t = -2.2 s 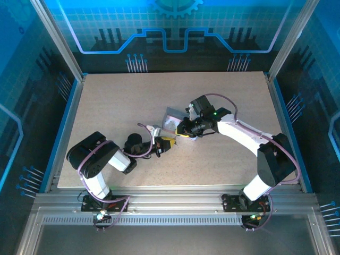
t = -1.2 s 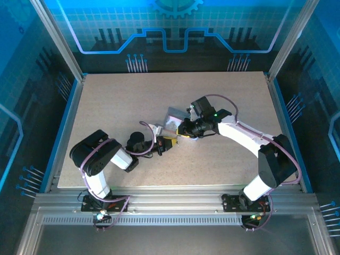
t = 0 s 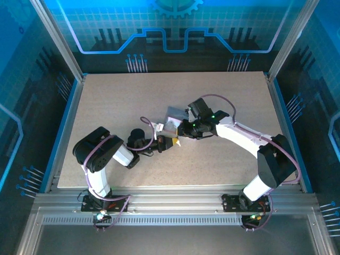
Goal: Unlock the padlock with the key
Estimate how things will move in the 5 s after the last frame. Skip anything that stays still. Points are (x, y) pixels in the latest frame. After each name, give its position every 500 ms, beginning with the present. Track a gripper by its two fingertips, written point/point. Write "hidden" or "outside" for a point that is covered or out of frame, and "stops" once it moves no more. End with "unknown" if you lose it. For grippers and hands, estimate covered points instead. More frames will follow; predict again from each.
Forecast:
light blue tin box: (182, 123) (182, 123) (183, 124) (184, 125) (185, 125) (186, 124) (187, 125) (188, 125) (188, 126) (189, 126) (190, 128)
small blue padlock: (178, 135) (178, 135) (179, 137) (180, 138) (182, 140) (184, 141) (184, 141) (186, 142) (186, 143) (187, 143) (189, 144)
small silver keys on a ring: (178, 141) (177, 141) (178, 142) (179, 143) (181, 144) (182, 145) (183, 145) (183, 146) (184, 148) stops
robot's left gripper: (177, 140)/(177, 140) (176, 139)/(176, 139) (175, 139)/(175, 139) (178, 142)/(178, 142) (180, 141)/(180, 141) (181, 143)/(181, 143) (182, 145)/(182, 145) (182, 145)/(182, 145) (183, 149)/(183, 149) stops
robot's right gripper: (179, 134)/(181, 134) (178, 134)/(180, 135) (177, 134)/(180, 135) (178, 137)/(182, 138) (182, 140)/(191, 144) (182, 136)/(188, 141) (182, 137)/(186, 140) (185, 140)/(186, 140) (185, 142)/(187, 143) (188, 143)/(189, 144) (186, 143)/(194, 146)

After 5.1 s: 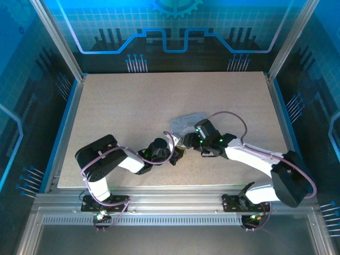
robot's left gripper: (184, 150)/(184, 150) (185, 150)/(185, 150) (183, 149)/(183, 149) (183, 150)/(183, 150) (183, 150)/(183, 150) (184, 151)/(184, 151) (185, 152)/(185, 152) (185, 153)/(185, 153) (183, 152)/(186, 153) (180, 149)/(184, 151) (175, 146)/(180, 148)
robot's right gripper: (186, 141)/(196, 145) (196, 146)/(204, 151) (190, 146)/(197, 151) (185, 145)/(189, 149) (187, 145)/(187, 145) (193, 146)/(193, 147) (193, 144)/(199, 148) (186, 145)/(190, 148) (187, 146)/(190, 148) (194, 139)/(197, 140) (199, 146)/(202, 145)

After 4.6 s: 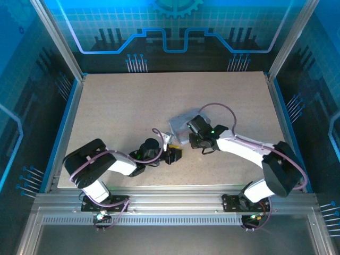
light blue tin box: (190, 125) (188, 125) (188, 127) (183, 124) (182, 125) (185, 125) (182, 129) (182, 129) (182, 127) stops
robot's left gripper: (179, 149)/(183, 151) (176, 146)/(181, 148) (168, 138)/(173, 139) (162, 135)/(167, 134) stops
robot's right gripper: (194, 141)/(198, 140) (198, 144)/(202, 142) (190, 144)/(192, 141) (184, 138)/(185, 134) (185, 143)/(187, 140) (192, 139)/(195, 136) (187, 142)/(189, 139) (186, 143)/(188, 140) (188, 145)/(190, 143) (191, 139)/(193, 136) (187, 140)/(188, 137)

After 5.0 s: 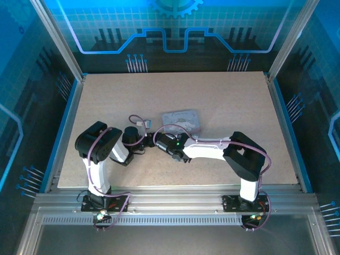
light blue tin box: (181, 125) (181, 122) (183, 127) (185, 130) (187, 131) (189, 131) (189, 129) (190, 119) stops
robot's left gripper: (162, 135)/(164, 135) (162, 130)/(164, 129) (160, 128)/(163, 128) (166, 134)/(168, 133) (164, 133)/(167, 133) (159, 135)/(163, 136) (171, 139)/(175, 139) (174, 131)/(179, 132) (156, 118)/(168, 122) (112, 121)/(131, 122) (104, 126)/(123, 125)
robot's right gripper: (187, 140)/(188, 137) (183, 136)/(183, 133) (180, 135)/(180, 132) (169, 144)/(172, 138) (175, 137)/(178, 134) (195, 147)/(196, 146) (204, 143)/(204, 143) (204, 131)/(205, 131) (227, 123)/(247, 125) (235, 129)/(255, 132) (230, 123)/(249, 125)

